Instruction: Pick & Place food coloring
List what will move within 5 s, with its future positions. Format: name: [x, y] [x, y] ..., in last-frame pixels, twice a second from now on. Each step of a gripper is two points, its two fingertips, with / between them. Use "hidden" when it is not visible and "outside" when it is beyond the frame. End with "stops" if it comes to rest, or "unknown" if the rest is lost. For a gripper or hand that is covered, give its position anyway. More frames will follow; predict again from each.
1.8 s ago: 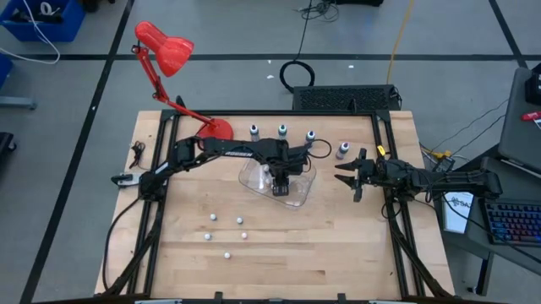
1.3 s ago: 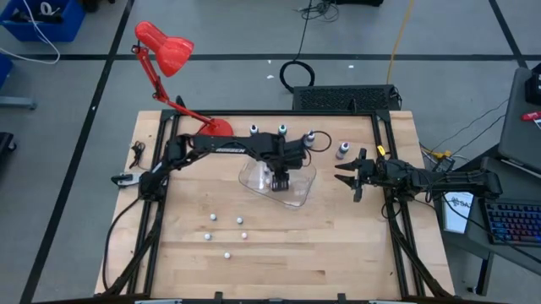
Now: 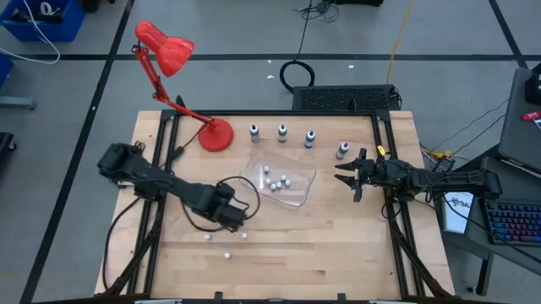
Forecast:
robot's left gripper: [217, 207]/[225, 213] [207, 210]/[216, 215] [209, 212]/[218, 217] [209, 214]/[217, 219] [206, 212]/[215, 217] [207, 215]/[216, 220] [208, 216]/[215, 220] [211, 216]/[213, 217] [233, 182]/[235, 184] [257, 165]/[259, 167] [265, 171]/[266, 174]

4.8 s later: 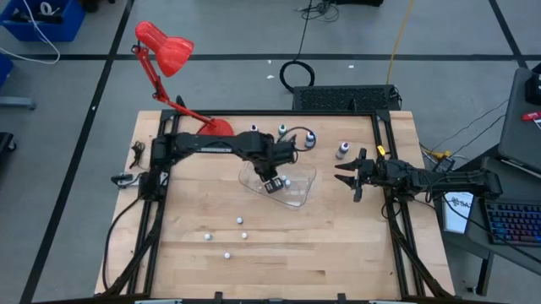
robot's left gripper: [267, 173]/[268, 175] [255, 169]/[256, 172] [256, 175]/[257, 177] [257, 181]/[258, 183] [257, 180]/[260, 185] [255, 172]/[262, 182] [246, 181]/[253, 193] [233, 205]/[243, 214] [233, 217]/[244, 224] stops

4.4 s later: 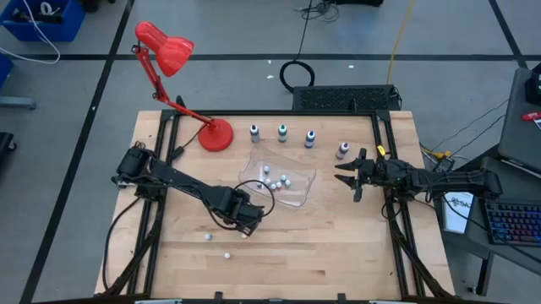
robot's left gripper: [231, 215]/[241, 222] [235, 216]/[244, 223] [235, 216]/[244, 223] [235, 216]/[244, 223] [239, 218]/[241, 220] [260, 177]/[261, 180] [274, 159]/[275, 161] [276, 172]/[277, 174] [275, 173]/[276, 175] [273, 175]/[275, 179] [274, 175]/[277, 180]

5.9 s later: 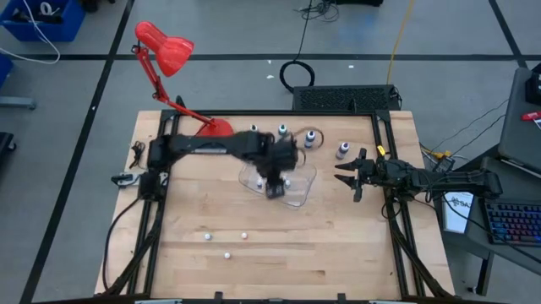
robot's left gripper: [278, 178]/[280, 186] [262, 214]/[265, 230] [239, 226]/[248, 236] [243, 229]/[250, 238] [242, 231]/[249, 240] [243, 228]/[250, 238] [243, 230]/[249, 240] [241, 232]/[247, 242] [241, 230]/[247, 240] stops

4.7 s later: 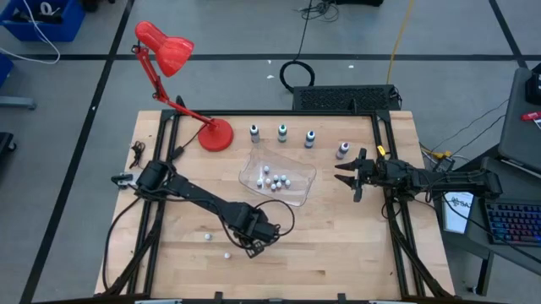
robot's left gripper: [243, 233]/[245, 238] [242, 231]/[247, 238] [245, 233]/[247, 236] [254, 219]/[255, 222] [259, 161]/[260, 164] [260, 171]/[261, 174] [258, 172]/[259, 175] [263, 173]/[264, 176] stops

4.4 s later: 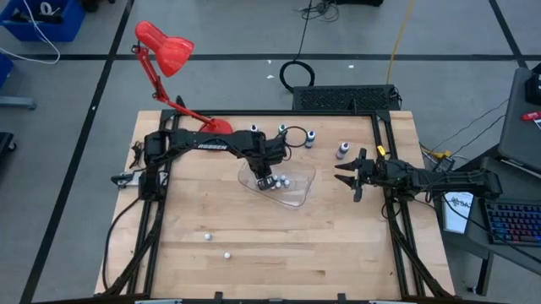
small dark food coloring bottle: [273, 187] [274, 190] [276, 193] [277, 196] stops
robot's left gripper: [265, 171]/[266, 174] [266, 174]/[267, 176] [266, 174]/[268, 179] [270, 171]/[273, 181] [247, 168]/[251, 178] [225, 208]/[232, 214] [215, 231]/[223, 234] [205, 233]/[218, 237] [200, 234]/[212, 237] stops

